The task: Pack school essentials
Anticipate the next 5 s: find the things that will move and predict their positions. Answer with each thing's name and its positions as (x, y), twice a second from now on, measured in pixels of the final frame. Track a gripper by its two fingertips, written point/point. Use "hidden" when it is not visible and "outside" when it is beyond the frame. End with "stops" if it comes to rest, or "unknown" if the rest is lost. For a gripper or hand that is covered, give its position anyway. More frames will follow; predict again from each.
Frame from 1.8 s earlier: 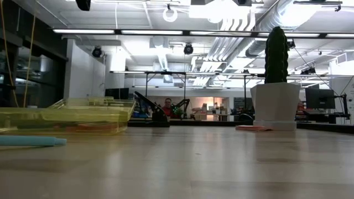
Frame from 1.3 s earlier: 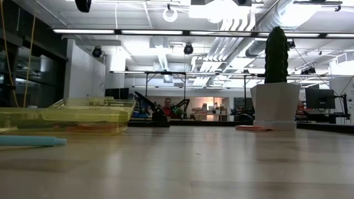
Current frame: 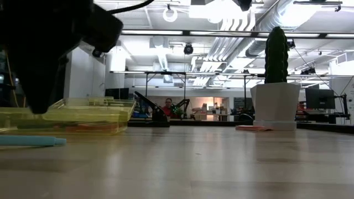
light blue pen: (22, 141) (23, 141) (23, 141) (30, 118) hidden hidden hidden hidden hidden (79, 84) (77, 98)
robot's left gripper: (41, 115)/(43, 114) (3, 140)/outside outside (11, 145)/(9, 146) (103, 31)/(103, 30) outside outside outside outside (93, 77)/(93, 77) (83, 106)/(82, 106)

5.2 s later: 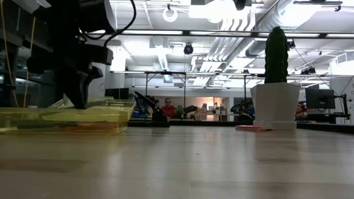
light blue pen: (76, 105) (68, 113) (59, 121) stops
robot's left gripper: (83, 109)/(83, 110) (77, 119)/(73, 120) (107, 74)/(102, 71) outside outside outside outside outside (57, 45)/(37, 22) outside outside

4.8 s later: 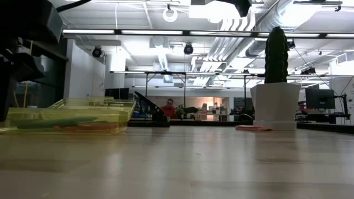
green eraser: hidden hidden hidden hidden (1, 142) hidden hidden hidden hidden (93, 69) (55, 108)
robot's left gripper: outside outside outside outside outside (30, 95)/(22, 92) outside outside outside (91, 79)/(91, 77) (57, 111)/(54, 110)

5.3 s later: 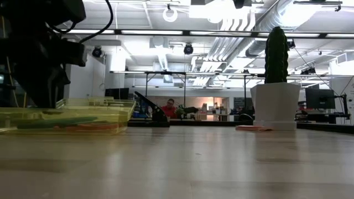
green eraser: (51, 112) (36, 128) stops
robot's left gripper: (52, 114)/(48, 114) (50, 111)/(44, 109) outside outside outside outside outside outside outside outside outside
robot's right gripper: outside outside outside outside outside outside outside outside/(212, 1) outside/(213, 2) stops

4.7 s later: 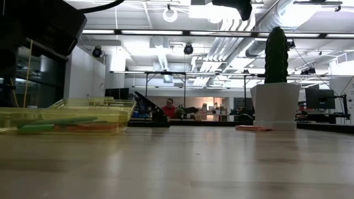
reddish pink eraser: hidden hidden hidden hidden (2, 132) hidden hidden hidden hidden (116, 36) (98, 97)
clear ballpoint pen with pink end: hidden hidden hidden hidden hidden (10, 144) (26, 149) (33, 149) (39, 149) stops
robot's left gripper: outside outside outside outside (24, 81)/(22, 76) outside outside outside outside (116, 53)/(116, 49) (102, 101)/(102, 98)
robot's right gripper: outside/(213, 3) outside/(213, 4) outside/(214, 6) outside/(214, 7) outside/(215, 8) outside/(214, 6) outside outside outside outside outside

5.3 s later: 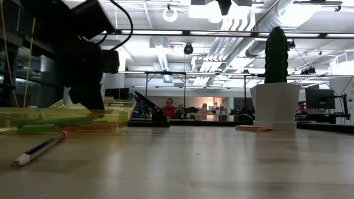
pink sticky note pad: (253, 128) (253, 128) (253, 128) (253, 128) (253, 128) (253, 128) (253, 128) (253, 128) (254, 128) (244, 118) (202, 76)
robot's left gripper: (103, 117)/(103, 115) (104, 115)/(105, 109) outside outside outside outside outside stops
robot's right gripper: outside outside outside outside outside (200, 23)/(204, 31) (245, 112)/(252, 111) (248, 128)/(254, 124) (254, 128)/(256, 126) (249, 124)/(249, 124) (212, 51)/(212, 51)

